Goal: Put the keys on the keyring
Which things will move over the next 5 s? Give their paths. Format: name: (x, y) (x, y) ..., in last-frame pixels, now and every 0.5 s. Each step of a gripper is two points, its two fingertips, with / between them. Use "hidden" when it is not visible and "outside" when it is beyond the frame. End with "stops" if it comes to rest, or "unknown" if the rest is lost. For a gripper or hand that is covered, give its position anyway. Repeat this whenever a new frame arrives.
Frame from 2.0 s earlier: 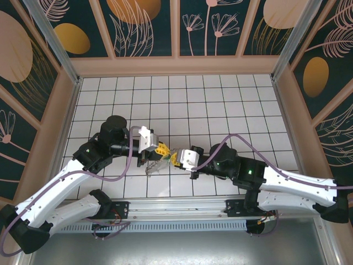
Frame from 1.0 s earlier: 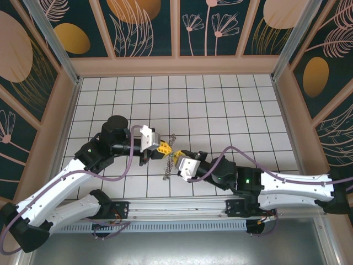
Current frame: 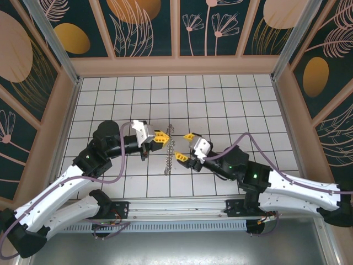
green-headed key: (170, 144) (169, 146) (169, 148) (170, 149) (171, 150) (172, 150) (172, 149) (173, 147) (173, 145) (174, 146) (175, 149)
yellow key tag: (165, 143) (164, 145) (164, 147) (164, 149) (164, 151) (164, 151) (165, 150) (166, 148) (168, 146) (169, 147) (170, 150)
robot's left gripper: (169, 138)/(169, 138) (167, 137)/(167, 137) (168, 143)/(168, 143) (169, 145)/(169, 145) (169, 145)/(169, 145) (169, 145)/(169, 145) (169, 145)/(169, 145) (170, 145)/(170, 145) (169, 135)/(170, 141) (174, 142)/(175, 148) (175, 145)/(176, 149)
robot's right gripper: (176, 152)/(184, 138) (175, 148)/(179, 140) (181, 141)/(185, 132) (179, 143)/(180, 138) (176, 147)/(176, 143) (175, 149)/(175, 145) (173, 150)/(174, 145) (173, 147)/(173, 147) (175, 141)/(175, 141) (179, 146)/(179, 146) (178, 148)/(178, 148)

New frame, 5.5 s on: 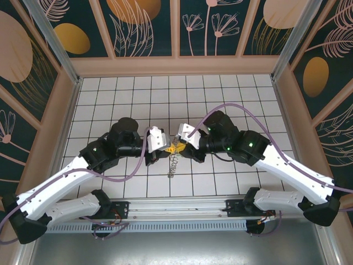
large metal keyring with loops: (174, 155) (178, 159) (178, 161) (179, 153) (176, 157) (177, 160) stops
green-headed key: (176, 152) (178, 155) (179, 157) (180, 150) (178, 155) (179, 158) stops
robot's left gripper: (175, 149)/(175, 149) (176, 152)/(176, 152) (177, 154)/(177, 154) (179, 146)/(179, 148) (176, 150)/(176, 150) (177, 154)/(177, 154) (176, 153)/(176, 153) (178, 148)/(178, 149) (175, 151)/(175, 151) (176, 156)/(176, 156) (178, 153)/(178, 153)
robot's right gripper: (178, 150)/(178, 147) (178, 153)/(179, 149) (179, 154)/(179, 153) (179, 147)/(179, 147) (178, 150)/(178, 150) (178, 155)/(178, 152) (178, 153)/(178, 151) (178, 149)/(178, 149) (178, 151)/(178, 151) (177, 157)/(177, 156) (179, 152)/(179, 152)

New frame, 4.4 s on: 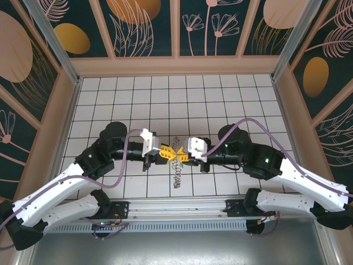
robot's right gripper: (177, 157)/(177, 155) (178, 155)/(178, 155) (179, 150)/(179, 150) (177, 155)/(178, 150) (178, 156)/(180, 148) (178, 158)/(180, 147) (183, 157)/(185, 150) (179, 157)/(179, 152) (178, 154)/(178, 154) stops

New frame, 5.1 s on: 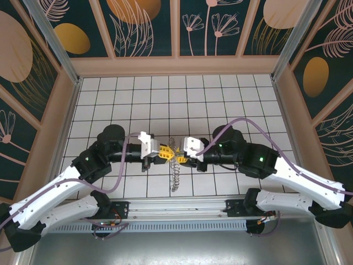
large metal keyring with loops: (174, 164) (171, 166) (168, 168) (172, 165) (175, 162) (175, 162) (174, 162) (177, 157) (175, 159) (175, 163) (177, 159)
robot's left gripper: (174, 154)/(174, 154) (175, 157)/(175, 157) (175, 157)/(175, 157) (174, 155)/(174, 155) (176, 155)/(176, 155) (175, 155)/(175, 155) (175, 155)/(175, 155) (175, 144)/(176, 150) (176, 151)/(176, 151) (176, 155)/(176, 155) (176, 155)/(176, 155)
robot's right gripper: (176, 158)/(177, 152) (177, 157)/(177, 157) (175, 158)/(175, 158) (183, 160)/(184, 149) (179, 156)/(180, 149) (178, 157)/(178, 152) (178, 156)/(178, 156) (179, 152)/(179, 152) (180, 153)/(180, 153) stops

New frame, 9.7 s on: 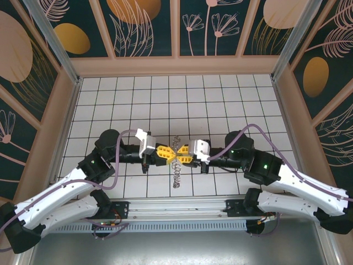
robot's right gripper: (177, 157)/(177, 153) (178, 154)/(178, 154) (178, 153)/(178, 153) (178, 156)/(178, 153) (179, 155)/(179, 155) (178, 151)/(178, 151) (177, 154)/(178, 150) (178, 152)/(178, 151) (177, 156)/(177, 156) (183, 157)/(185, 149) (183, 159)/(185, 151)

